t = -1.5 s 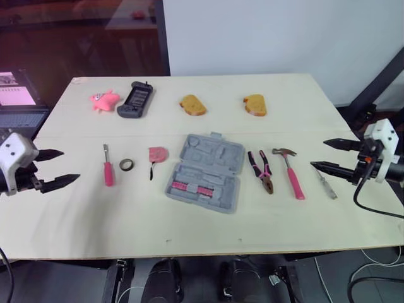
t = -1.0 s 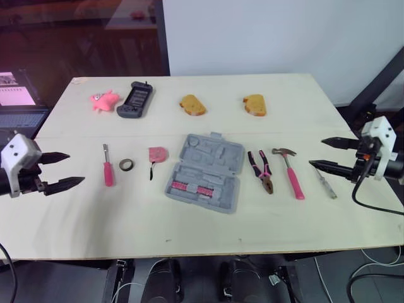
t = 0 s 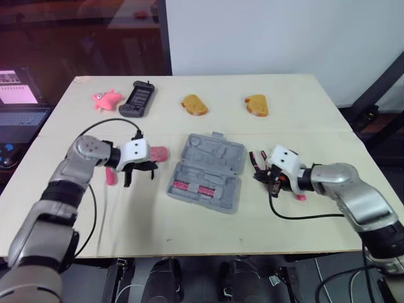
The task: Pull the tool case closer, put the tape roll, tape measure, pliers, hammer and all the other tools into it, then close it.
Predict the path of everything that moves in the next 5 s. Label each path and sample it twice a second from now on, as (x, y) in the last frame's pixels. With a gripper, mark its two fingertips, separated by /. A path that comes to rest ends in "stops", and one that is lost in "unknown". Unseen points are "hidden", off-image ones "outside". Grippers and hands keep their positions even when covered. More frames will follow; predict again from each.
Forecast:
grey tool case: (208, 173) (208, 173) (208, 172) (208, 173) (210, 179) (208, 185) (206, 191) (205, 196) (206, 200) (206, 206) (207, 219)
left gripper: (153, 162)/(158, 167) (163, 161)/(167, 165) (173, 160)/(176, 163) (181, 160)/(184, 162) (182, 167)/(185, 169) (179, 174)/(182, 176) (176, 181)/(178, 183) (174, 188)/(177, 190) (174, 194)/(177, 195) (174, 200)/(176, 201) (174, 213)/(175, 214)
right gripper: (256, 172)/(253, 177) (249, 171)/(246, 175) (243, 170)/(240, 173) (238, 171)/(235, 173) (241, 178)/(238, 180) (241, 184)/(238, 186) (241, 190)/(238, 192) (239, 193)/(237, 194) (237, 194)/(234, 195) (236, 198)/(234, 199) (239, 211)/(236, 212)

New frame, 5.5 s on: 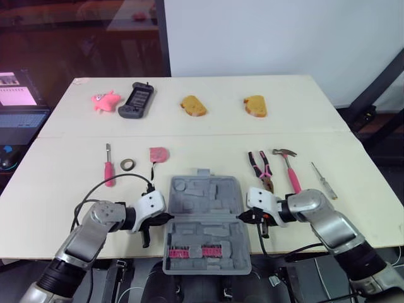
black tape roll: (128, 165) (128, 165) (128, 165) (128, 165) (127, 165) (126, 165) (127, 165) (128, 164) (130, 163) (130, 163) (136, 163)
left gripper: (173, 216)/(175, 217) (172, 220)/(174, 221) (164, 215)/(167, 218) (128, 198)/(133, 203) (60, 180)/(78, 198) (48, 183)/(72, 195) (63, 180)/(91, 188) (96, 161)/(119, 173) (121, 154)/(133, 168) (130, 160)/(136, 173) (136, 163)/(141, 173)
right gripper: (239, 216)/(236, 217) (239, 220)/(237, 221) (245, 216)/(242, 219) (274, 203)/(269, 209) (326, 179)/(313, 199) (305, 147)/(293, 165) (259, 128)/(252, 154) (234, 140)/(231, 171) (235, 152)/(231, 183) (237, 152)/(231, 183) (238, 152)/(232, 184)

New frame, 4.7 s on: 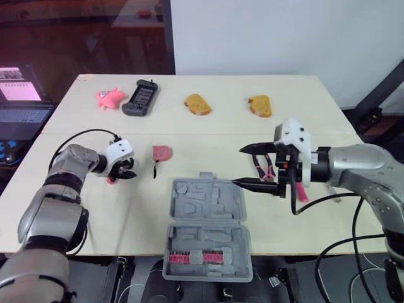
black tape roll: (131, 163) (139, 163) (147, 163) (160, 171) (173, 178) (183, 185) (181, 187) stops
left gripper: (131, 162)/(137, 175) (139, 163)/(144, 172) (148, 164)/(151, 170) (161, 171)/(164, 177) (175, 178)/(177, 184) (186, 184)/(187, 190) (185, 185)/(186, 192) (184, 178)/(185, 188) (184, 174)/(184, 186) (185, 182)/(187, 189) (186, 183)/(188, 188)
right gripper: (239, 150)/(231, 181) (238, 154)/(232, 187) (238, 158)/(233, 192) (242, 163)/(236, 196) (247, 168)/(239, 200) (251, 172)/(241, 203) (251, 172)/(242, 202) (252, 170)/(242, 200) (251, 168)/(241, 198) stops

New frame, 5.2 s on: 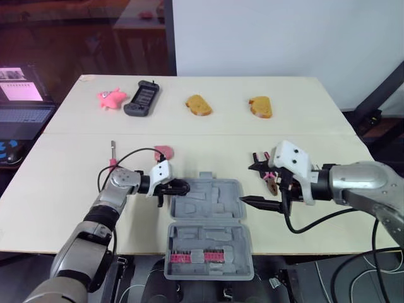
pink tape measure: (163, 153) (161, 154) (164, 153) (161, 154) (162, 154) (163, 154) (163, 153) (163, 153) (160, 161) (151, 182) (137, 213)
left gripper: (187, 186)/(189, 191) (148, 151)/(160, 173) (34, 199)/(61, 210) (15, 207)/(47, 213) (59, 192)/(90, 196) (103, 177)/(132, 179) (146, 162)/(175, 162) (153, 162)/(170, 162) (153, 170)/(160, 170) (146, 193)/(149, 193) (133, 227)/(136, 227)
right gripper: (247, 168)/(239, 198) (262, 174)/(251, 199) (328, 183)/(312, 202) (338, 176)/(321, 194) (318, 160)/(303, 182) (298, 145)/(286, 170) (277, 129)/(268, 158) (281, 129)/(270, 157) (274, 132)/(264, 160) (262, 139)/(254, 166) (247, 147)/(241, 173)

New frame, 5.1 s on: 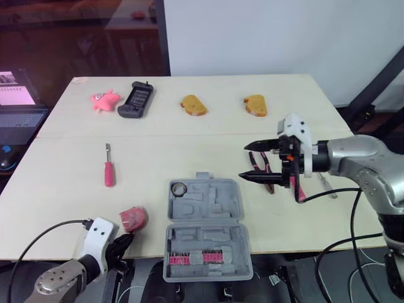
pink tape measure: (134, 219) (134, 219) (133, 219) (131, 220) (132, 220) (130, 219) (136, 213) (158, 202) (174, 196) (179, 196) (195, 202)
left gripper: (130, 234)/(134, 234) (118, 229)/(134, 241) (106, 202)/(116, 228) (127, 200)/(130, 227) (135, 206)/(140, 232) (133, 207)/(139, 231) (138, 201)/(144, 224) (163, 189)/(165, 216) (180, 181)/(179, 211) (184, 181)/(183, 212) (178, 187)/(177, 221)
right gripper: (244, 148)/(238, 175) (236, 151)/(234, 180) (237, 160)/(237, 192) (241, 175)/(244, 211) (243, 175)/(244, 210) (244, 173)/(244, 208) (232, 179)/(232, 206) (208, 190)/(203, 199) (187, 196)/(181, 193) (182, 195)/(176, 191) (198, 201)/(194, 197)

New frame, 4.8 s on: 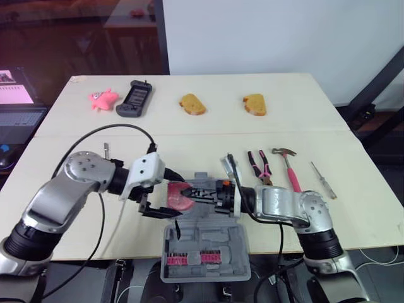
pink tape measure: (181, 196) (216, 210) (251, 223) (259, 227) (262, 228) (264, 229) (264, 229) (264, 228) (251, 209) (236, 190) (227, 191)
left gripper: (185, 181)/(183, 214) (167, 197)/(167, 232) (150, 214)/(152, 250) (149, 211)/(151, 248) (151, 203)/(153, 241) (154, 195)/(156, 234) (150, 204)/(151, 244) (147, 205)/(148, 245) (145, 205)/(150, 242) (143, 204)/(153, 239) (141, 205)/(153, 239)
right gripper: (185, 196)/(180, 192) (218, 209)/(215, 205) (252, 222)/(249, 219) (260, 220)/(260, 227) (263, 214)/(264, 233) (265, 208)/(269, 239) (262, 212)/(265, 242) (260, 215)/(260, 242) (247, 197)/(247, 223) (233, 179)/(234, 203) (226, 182)/(224, 201)

